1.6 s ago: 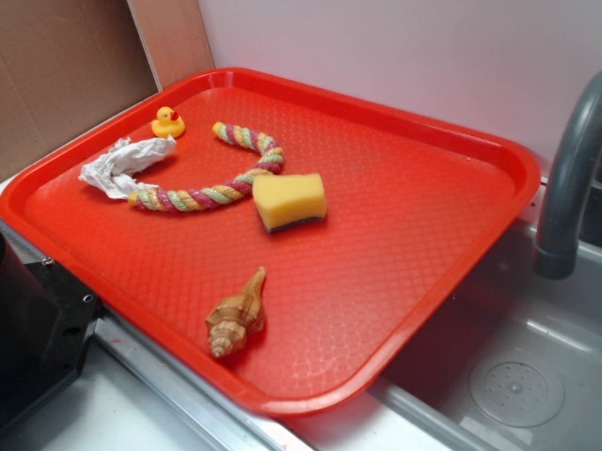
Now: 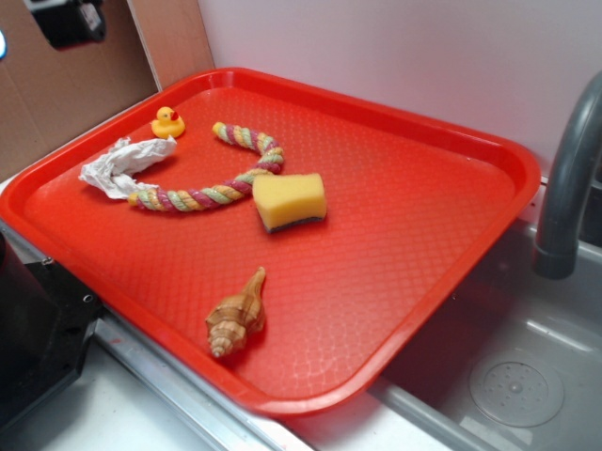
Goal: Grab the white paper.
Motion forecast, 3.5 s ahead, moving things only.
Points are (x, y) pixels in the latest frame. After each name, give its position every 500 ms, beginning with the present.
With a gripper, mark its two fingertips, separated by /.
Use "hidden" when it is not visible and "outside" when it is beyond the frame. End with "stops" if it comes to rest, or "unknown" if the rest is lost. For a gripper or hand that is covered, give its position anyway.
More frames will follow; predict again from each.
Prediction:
crumpled white paper: (124, 166) (124, 166) (125, 167) (127, 169) (127, 168) (130, 155) (149, 101) (167, 62)
robot's right gripper: (0, 57)/(81, 43) (40, 112)/(116, 91) (96, 160)/(161, 139) (104, 177)/(154, 160) (114, 175)/(136, 167) (123, 169)/(141, 165) (160, 94)/(178, 93) (173, 47)/(189, 47)

